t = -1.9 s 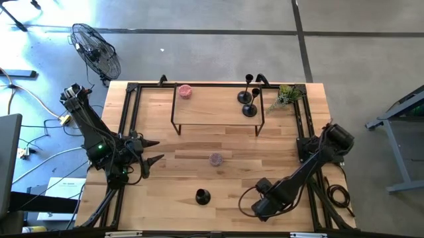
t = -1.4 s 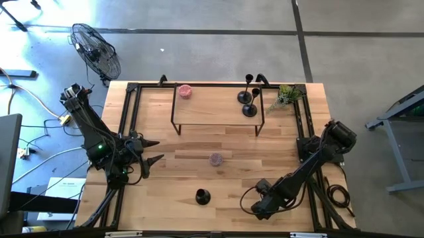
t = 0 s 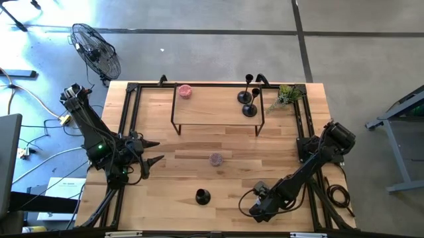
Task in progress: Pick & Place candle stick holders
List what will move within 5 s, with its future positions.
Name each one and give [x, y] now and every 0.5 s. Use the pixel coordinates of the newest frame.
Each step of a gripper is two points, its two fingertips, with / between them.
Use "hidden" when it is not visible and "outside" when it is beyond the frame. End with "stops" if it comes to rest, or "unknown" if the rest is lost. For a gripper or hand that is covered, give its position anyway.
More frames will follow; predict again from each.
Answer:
light blue glass candle holder: [260, 199] [260, 199] [260, 199] [260, 199] [253, 198] [243, 199] [233, 199] [227, 197] [223, 196] [221, 197] [218, 198]
robot's left gripper: [160, 144]/[164, 156] [160, 144]/[164, 156] [160, 144]/[164, 156] [160, 144]/[164, 156] [160, 144]/[164, 156] [160, 144]/[164, 156] [160, 144]/[164, 156] [168, 157]/[169, 171] [180, 178]/[180, 189] [186, 190]/[186, 199] [193, 188]/[192, 205]
robot's right gripper: [257, 207]/[266, 197] [256, 206]/[266, 197] [256, 204]/[265, 195] [255, 204]/[263, 195] [250, 205]/[258, 195] [236, 207]/[242, 196] [228, 207]/[233, 193] [222, 205]/[226, 190] [220, 205]/[223, 190] [216, 208]/[219, 192] [215, 206]/[217, 190]

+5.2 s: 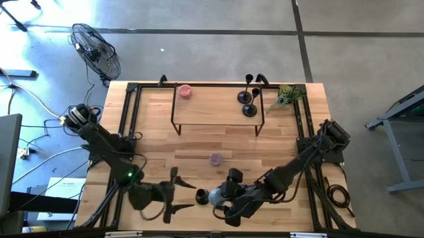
light blue glass candle holder: [217, 198] [214, 198] [209, 197] [206, 194] [207, 193] [207, 192] [208, 192] [209, 192] [209, 193] [212, 195] [217, 198]
robot's left gripper: [197, 188]/[195, 204] [202, 191]/[198, 206] [202, 190]/[198, 206] [205, 188]/[202, 204] [212, 186]/[208, 201] [212, 189]/[208, 204] [213, 185]/[209, 200] [212, 186]/[208, 201] [212, 187]/[205, 208] [211, 188]/[204, 209] [208, 193]/[200, 212]
robot's right gripper: [214, 207]/[216, 190] [211, 206]/[213, 190] [208, 209]/[208, 192] [205, 204]/[205, 187] [205, 202]/[206, 186] [206, 201]/[206, 185] [206, 200]/[207, 183] [206, 200]/[207, 183] [207, 200]/[207, 184] [210, 205]/[211, 189] [216, 207]/[217, 191]

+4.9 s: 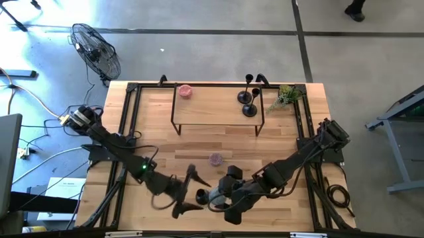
robot's left gripper: [211, 188]/[204, 209] [201, 207]/[195, 213] [208, 201]/[204, 208] [210, 193]/[205, 206] [210, 208]/[204, 211] [213, 202]/[210, 206] [214, 203]/[210, 206] [213, 204]/[211, 206] [212, 205]/[210, 207] stops
robot's right gripper: [215, 206]/[217, 190] [215, 209]/[217, 193] [215, 211]/[216, 195] [215, 211]/[215, 195] [214, 211]/[215, 195] [214, 212]/[215, 195] [214, 212]/[215, 195] [214, 212]/[215, 196] [213, 212]/[214, 196] stops

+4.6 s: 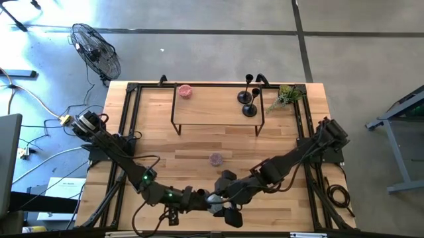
robot's left gripper: [213, 204]/[211, 206] [213, 206]/[211, 208] [213, 206]/[210, 208] [211, 210]/[209, 211] [212, 206]/[210, 209] [214, 200]/[210, 206] [214, 201]/[209, 207] [213, 203]/[206, 207] [214, 198]/[210, 213] [215, 195]/[210, 210] [213, 194]/[209, 211]

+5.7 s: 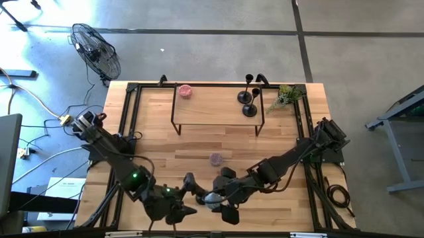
robot's left gripper: [208, 195]/[197, 211] [211, 188]/[202, 205] [210, 196]/[198, 213] [218, 193]/[205, 208] [217, 198]/[204, 213] [217, 199]/[205, 212] [216, 203]/[208, 212] [215, 204]/[209, 211] [215, 204]/[209, 210] [211, 210]/[204, 217] [211, 206]/[200, 216]

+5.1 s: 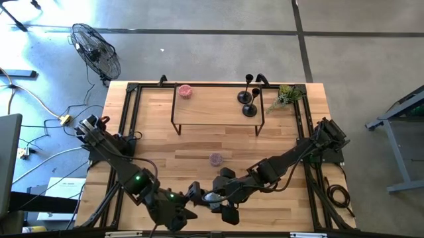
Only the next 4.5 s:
robot's left gripper: [210, 205]/[199, 216] [214, 201]/[202, 208] [218, 197]/[208, 203] [219, 195]/[209, 201] [219, 197]/[209, 202] [222, 193]/[212, 201] [219, 199]/[209, 206] [220, 201]/[209, 208] [219, 201]/[209, 207] [217, 204]/[211, 207]

